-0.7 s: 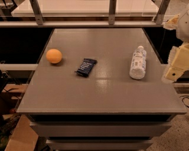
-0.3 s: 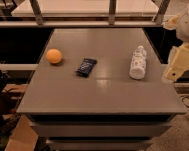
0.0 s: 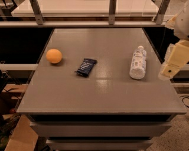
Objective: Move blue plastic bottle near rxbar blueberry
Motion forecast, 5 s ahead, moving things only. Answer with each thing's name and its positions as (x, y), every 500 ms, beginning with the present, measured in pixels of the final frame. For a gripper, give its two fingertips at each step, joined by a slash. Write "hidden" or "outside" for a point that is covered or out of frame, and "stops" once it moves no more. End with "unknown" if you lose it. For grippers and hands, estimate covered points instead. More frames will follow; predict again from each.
clear plastic bottle with blue label: (138, 63) (138, 63) (138, 63) (138, 63) (138, 63) (137, 63) (132, 63) (129, 61) (127, 54) (125, 47) (124, 47)
robot gripper: (162, 78)/(167, 26) (149, 66)/(164, 29) (136, 58)/(160, 35) (123, 56)/(157, 43) (115, 58)/(153, 51) (113, 61)/(148, 57) (117, 65)/(142, 59) (121, 65)/(138, 59) (120, 58)/(135, 52) (119, 53)/(131, 46) (119, 53)/(131, 46)

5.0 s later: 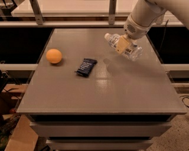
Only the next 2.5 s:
clear plastic bottle with blue label: (124, 47) (113, 45) (101, 44) (92, 45) (88, 48) (89, 50)
robot gripper: (119, 53)/(131, 46) (109, 52)/(119, 44) (99, 51)/(106, 42) (91, 52)/(96, 43) (88, 55)/(92, 46) (89, 56)/(94, 47)

